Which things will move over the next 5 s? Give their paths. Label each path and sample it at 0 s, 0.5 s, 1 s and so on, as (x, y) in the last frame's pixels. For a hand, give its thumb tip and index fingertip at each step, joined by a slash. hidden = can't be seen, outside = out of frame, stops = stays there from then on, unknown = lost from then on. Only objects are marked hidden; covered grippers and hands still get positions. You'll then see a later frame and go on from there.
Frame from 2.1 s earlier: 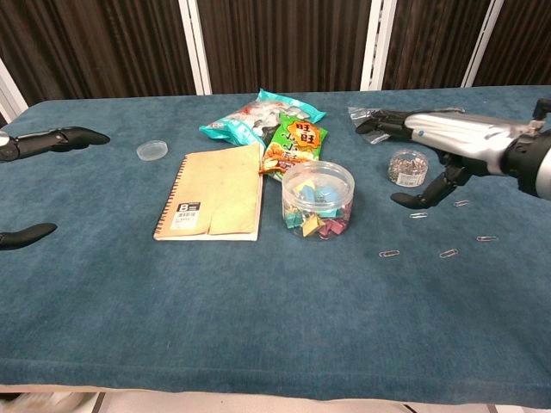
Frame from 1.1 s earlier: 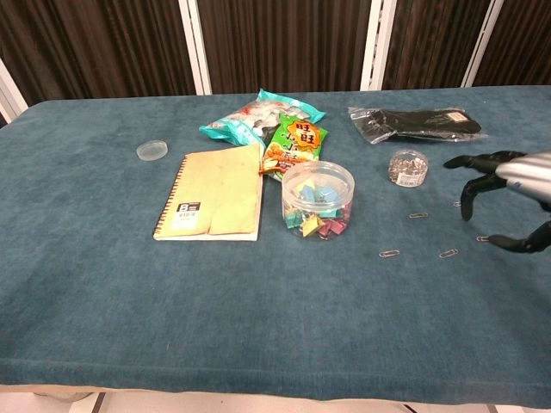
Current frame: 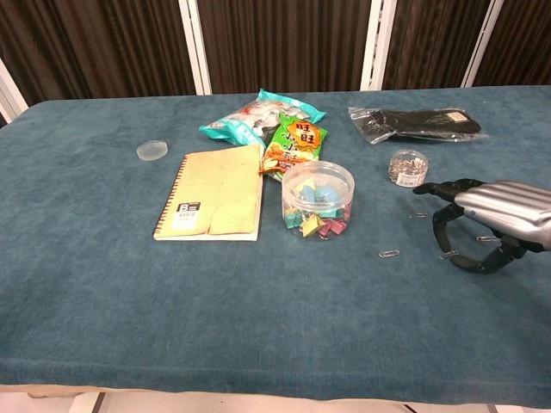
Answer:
silver paper clip: (449, 254) (453, 256) (452, 226) (447, 176) (418, 154) (412, 157) stops
right robot hand: (450, 257)/(448, 251) (452, 259)/(453, 254) (450, 230)/(453, 225) (445, 180)/(448, 175) (418, 155)/(422, 152) (419, 152)/(413, 146) (468, 189)/(455, 178) (497, 237)/(487, 226) (487, 240)/(482, 234) (486, 240)/(487, 234) (485, 236)/(492, 230)

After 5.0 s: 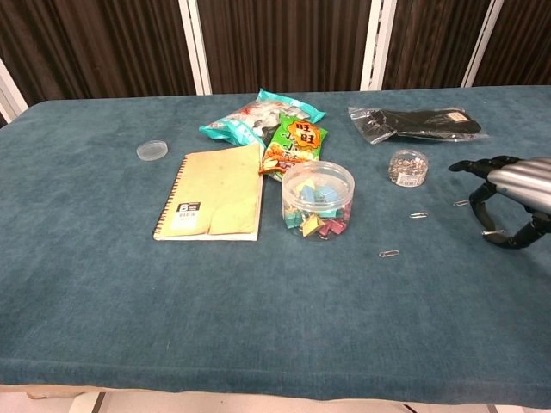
silver paper clip: (493, 232) (480, 205) (459, 163) (421, 153) (419, 155) (418, 156) (412, 159) stops
right robot hand: (485, 236)/(492, 230) (473, 208)/(480, 202) (452, 166)/(460, 160) (418, 156)/(424, 151) (416, 158)/(422, 152) (420, 158)/(422, 149) (426, 155)/(417, 132) (463, 180)/(453, 164) (468, 200)/(462, 191) (458, 204)/(456, 199) (458, 205)/(459, 200)

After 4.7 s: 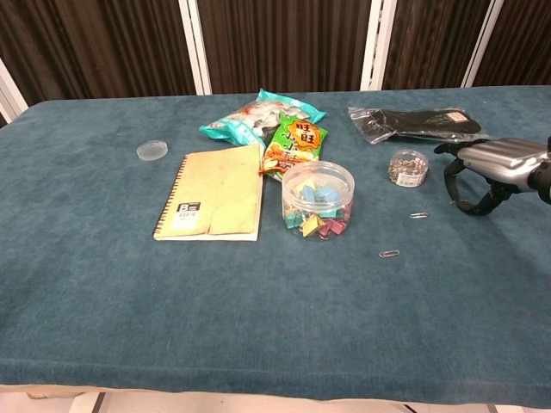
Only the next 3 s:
silver paper clip: (458, 202) (462, 203) (464, 201) (447, 155) (418, 154) (410, 158) (409, 159)
right robot hand: (457, 204)/(455, 200) (459, 205)/(462, 201) (460, 204)/(466, 199) (443, 159)/(448, 153) (420, 157)/(419, 149) outside outside

